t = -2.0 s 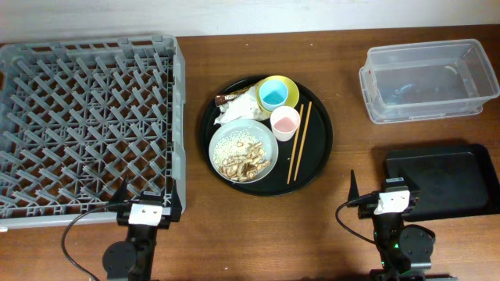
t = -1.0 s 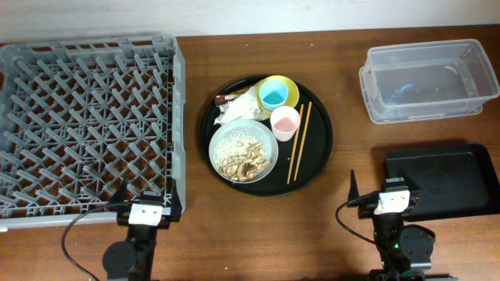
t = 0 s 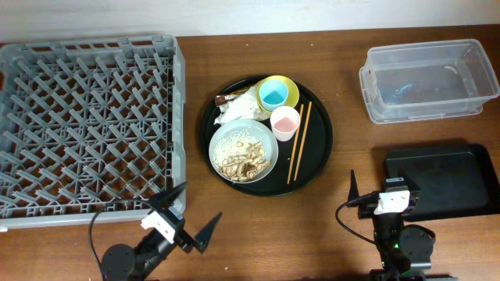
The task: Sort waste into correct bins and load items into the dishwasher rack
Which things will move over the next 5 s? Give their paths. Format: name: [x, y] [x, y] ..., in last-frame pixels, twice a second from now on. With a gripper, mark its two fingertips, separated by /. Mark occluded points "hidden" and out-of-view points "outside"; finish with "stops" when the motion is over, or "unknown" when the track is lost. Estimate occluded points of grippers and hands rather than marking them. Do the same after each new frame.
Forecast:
robot's left gripper: [187, 183]/[219, 211] [213, 202]/[232, 247] [212, 204]/[231, 252] [190, 155]/[219, 187] [207, 125]/[245, 142] [257, 109]/[286, 125] [266, 94]/[287, 102] [287, 115]/[307, 125] [288, 117]/[308, 126] [294, 123]/[301, 127] [303, 129]/[303, 129]

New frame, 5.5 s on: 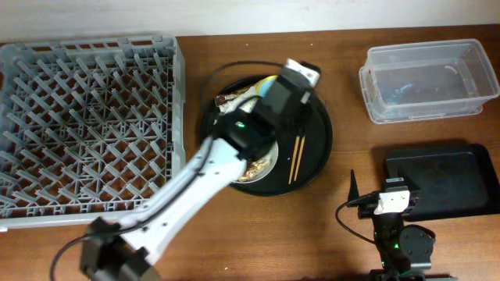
pink cup: hidden [189, 69] [126, 85] [121, 90] [123, 96] [128, 100] [124, 104] [118, 113] [114, 120] stops
robot's left gripper: [303, 100]/[303, 100] [183, 61]/[183, 61] [113, 76]/[113, 76] [103, 86]/[103, 86] [110, 85]/[110, 85] [112, 92]/[112, 92] [109, 97]/[109, 97] [101, 112]/[101, 112] [86, 118]/[88, 116] [106, 97]/[108, 96] [107, 111]/[107, 111]

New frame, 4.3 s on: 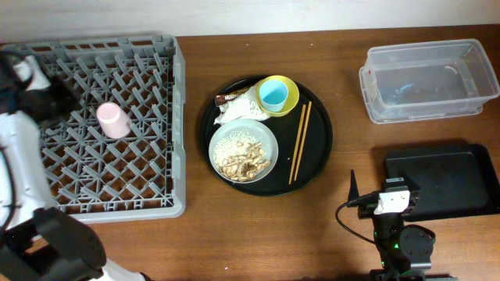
light blue cup: [273, 94] [273, 94] [273, 94] [273, 94] [273, 94] hidden hidden hidden hidden hidden [188, 96]
robot's left gripper: [80, 98]/[82, 96] [107, 110]/[107, 110] [108, 86]/[118, 80] [244, 58]/[262, 62] [279, 83]/[295, 92] [276, 90]/[291, 98] [276, 93]/[289, 101] [275, 94]/[289, 102] [279, 98]/[285, 101] [283, 95]/[283, 95] [223, 80]/[223, 80]

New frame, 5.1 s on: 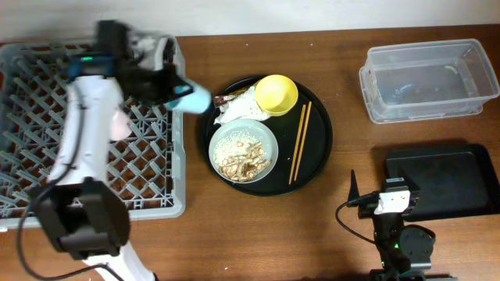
light blue cup: [188, 96] [144, 119] [128, 134] [124, 144] [125, 150] [124, 152] [122, 154] [118, 157] [118, 159] [117, 164] [112, 172]
robot's left gripper: [200, 87]/[200, 87] [136, 108]/[136, 108] [114, 128]/[114, 128] [122, 136]/[122, 136] [112, 142]/[112, 142] [114, 142]/[114, 142] [109, 144]/[109, 144] [98, 149]/[98, 148] [109, 147]/[109, 146] [100, 155]/[100, 151] [95, 179]/[97, 168]

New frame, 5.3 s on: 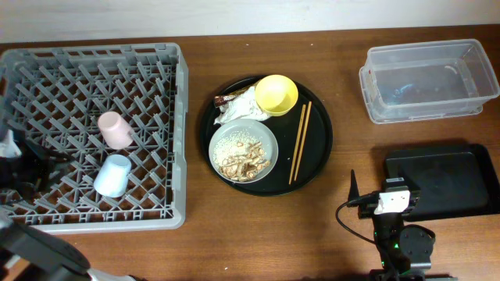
robot's left gripper: [71, 168]/[74, 159] [126, 139]/[126, 139] [117, 157]/[117, 157] [122, 161]/[122, 161] [113, 171]/[113, 171] [95, 180]/[95, 180] [104, 161]/[104, 161] [96, 181]/[96, 181] [89, 168]/[113, 147] [190, 122]/[224, 128] [210, 88]/[246, 95]

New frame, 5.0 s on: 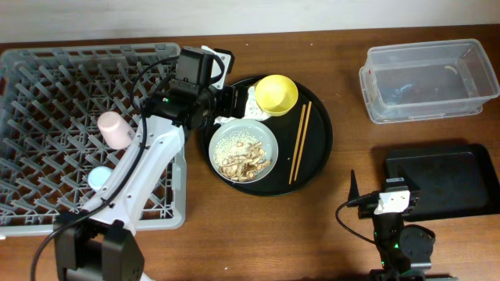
robot's left gripper: [210, 88]/[246, 95] [258, 93]/[286, 104] [279, 94]/[298, 113] [278, 97]/[295, 115] [213, 74]/[250, 89] [138, 112]/[178, 113] stops
robot's right gripper: [354, 171]/[397, 166] [354, 171]/[397, 166] [354, 171]/[397, 166] [354, 171]/[397, 166] [354, 171]/[397, 166] [307, 213]/[333, 177] [330, 204]/[365, 165] [302, 114]/[313, 107] [300, 135]/[326, 143] [301, 139]/[316, 143] [273, 126]/[292, 127]

